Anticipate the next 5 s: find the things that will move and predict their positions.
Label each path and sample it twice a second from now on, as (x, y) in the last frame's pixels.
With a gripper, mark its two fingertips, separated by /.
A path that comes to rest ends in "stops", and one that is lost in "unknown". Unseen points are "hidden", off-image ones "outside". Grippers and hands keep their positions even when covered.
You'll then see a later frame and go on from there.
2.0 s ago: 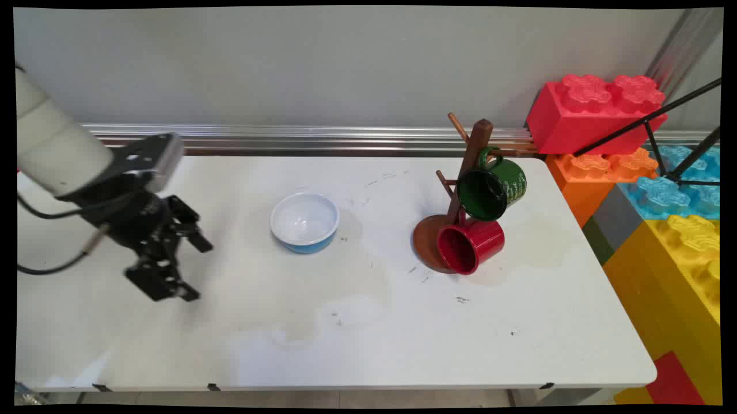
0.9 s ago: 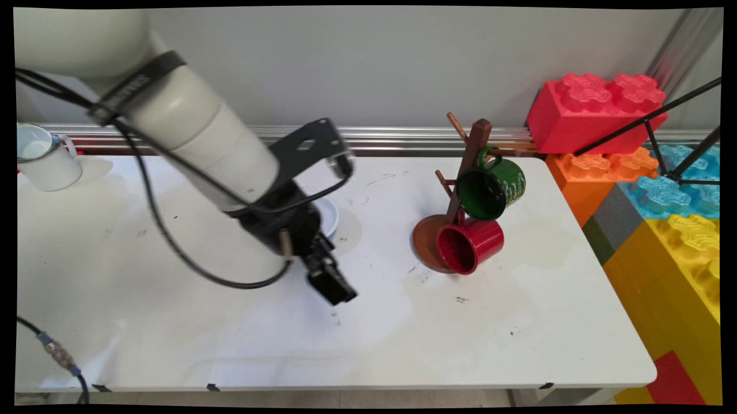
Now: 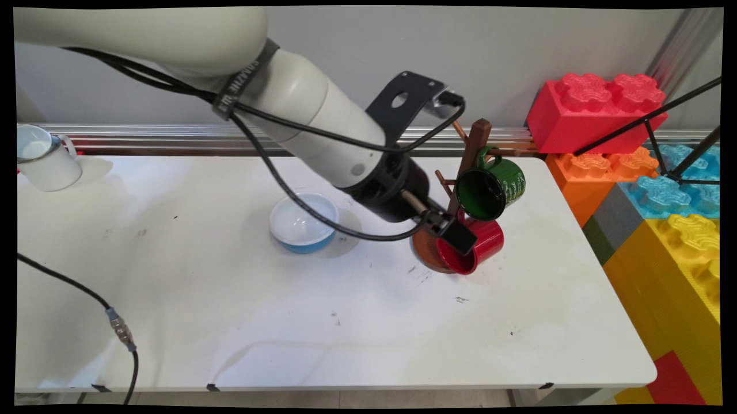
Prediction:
black robot gripper: (470, 245)/(441, 209) (507, 226)/(473, 192) (526, 214)/(489, 184) (534, 206)/(497, 178) (540, 195)/(501, 171) (543, 190)/(503, 168) (546, 184)/(505, 164) (548, 180)/(506, 162) (546, 178)/(506, 162) (535, 176)/(509, 166) (521, 174)/(514, 172)

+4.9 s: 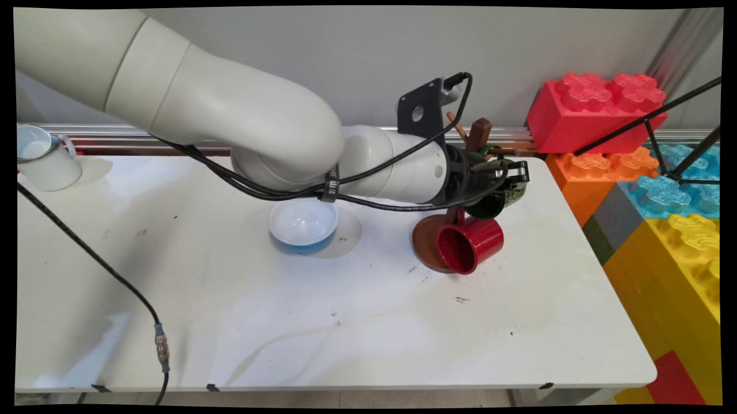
green mug: (492, 185) (490, 187) (494, 187) (509, 187) (524, 186) (527, 203) (512, 217) (480, 224) (442, 225) (405, 226) (388, 225)
black robot gripper: (522, 174)/(515, 171) (519, 175)/(512, 173) (523, 176)/(516, 173) (537, 175)/(530, 172) (552, 174)/(545, 171) (553, 194)/(546, 191) (536, 218)/(530, 214) (500, 234)/(494, 229) (457, 241)/(452, 236) (415, 249)/(410, 243) (398, 248)/(394, 243)

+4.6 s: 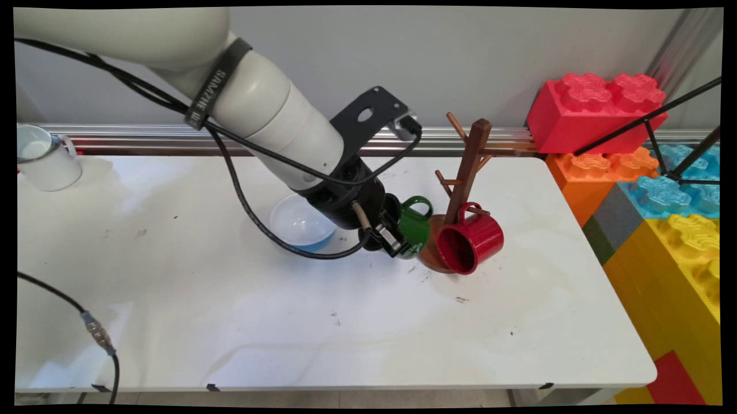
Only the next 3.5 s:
green mug: (397, 227) (386, 224) (375, 223) (364, 231) (360, 237) (361, 243) (363, 248) (365, 252)
black robot gripper: (407, 251)/(402, 245) (396, 248)/(392, 242) (386, 246)/(383, 240) (379, 251)/(375, 245) (376, 256)/(373, 250) (377, 260)/(374, 255) stops

